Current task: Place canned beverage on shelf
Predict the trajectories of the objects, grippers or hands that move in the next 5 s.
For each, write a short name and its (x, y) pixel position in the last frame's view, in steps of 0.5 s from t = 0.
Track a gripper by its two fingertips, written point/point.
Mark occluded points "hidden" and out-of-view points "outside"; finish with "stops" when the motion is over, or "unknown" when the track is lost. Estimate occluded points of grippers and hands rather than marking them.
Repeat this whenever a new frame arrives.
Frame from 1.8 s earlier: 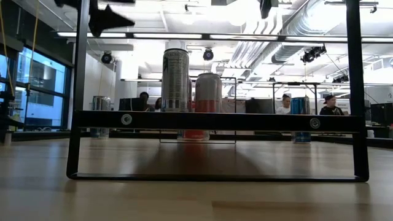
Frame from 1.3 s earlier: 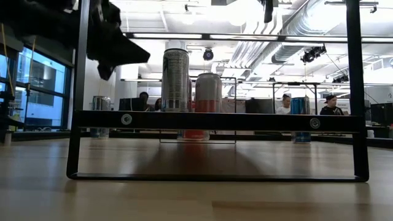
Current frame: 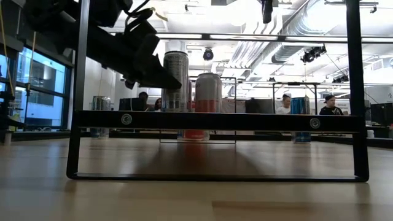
robot's left gripper: (180, 87)/(180, 87) (175, 36)/(175, 36) outside outside outside stops
robot's right gripper: outside outside outside outside outside outside (187, 19)/(201, 34) (190, 80)/(209, 87) (192, 93)/(213, 99) (195, 95)/(216, 100) (197, 102)/(218, 106)

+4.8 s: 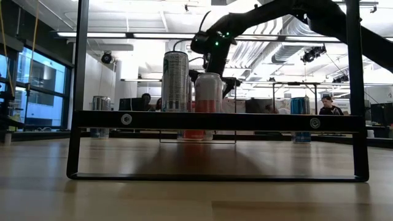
peach Celsius can: (205, 116) (208, 109) (211, 102) (216, 89) (225, 64) (233, 40) (236, 29) (238, 22) (237, 28) (229, 56) (221, 84)
robot's right gripper: (197, 100)/(218, 104) (200, 102)/(217, 106) (202, 99)/(216, 101) (210, 62)/(222, 65) (223, 26)/(234, 31) (227, 21)/(237, 27) outside outside outside/(242, 13) (213, 43)/(235, 50) (206, 60)/(230, 65)

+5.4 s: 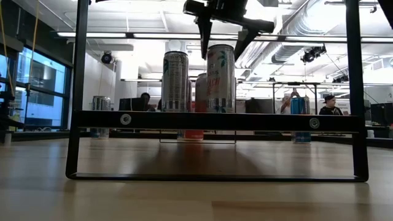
peach Celsius can: (220, 85) (220, 85) (220, 85) (220, 85) (220, 85) (220, 84) (218, 83) (211, 80) (207, 85) (204, 87) (203, 88)
robot's right gripper: (205, 59)/(231, 65) (203, 33)/(224, 40) (217, 0)/(213, 11) (225, 41)/(218, 52) (224, 51)/(215, 61) (222, 55)/(213, 64) (216, 50)/(212, 59) (207, 49)/(211, 56) (203, 57)/(209, 63) (200, 56)/(206, 63) (210, 33)/(213, 43)

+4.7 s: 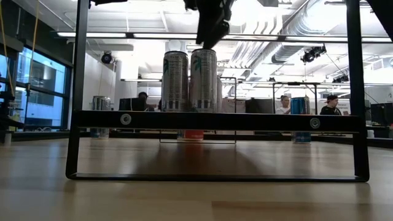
robot's right gripper: (198, 44)/(203, 53) (229, 30)/(229, 39) (210, 58)/(211, 59) (212, 71)/(212, 71) (211, 73)/(211, 73) (207, 69)/(207, 69) (208, 70)/(208, 70) (209, 69)/(209, 69) (248, 53)/(248, 53) (268, 36)/(268, 36) outside

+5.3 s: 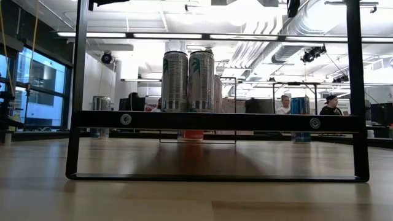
robot's left gripper: outside outside outside outside outside outside (125, 8)/outside (110, 53)/(125, 52) (98, 69)/(116, 71) (127, 49)/(141, 38) outside

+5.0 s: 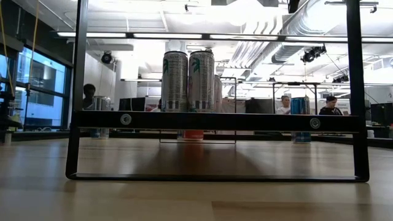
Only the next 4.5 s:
silver slim can: hidden hidden hidden hidden hidden hidden hidden hidden (313, 6) (249, 27)
robot's right gripper: outside outside outside outside outside outside outside outside outside (256, 14)/(266, 28)

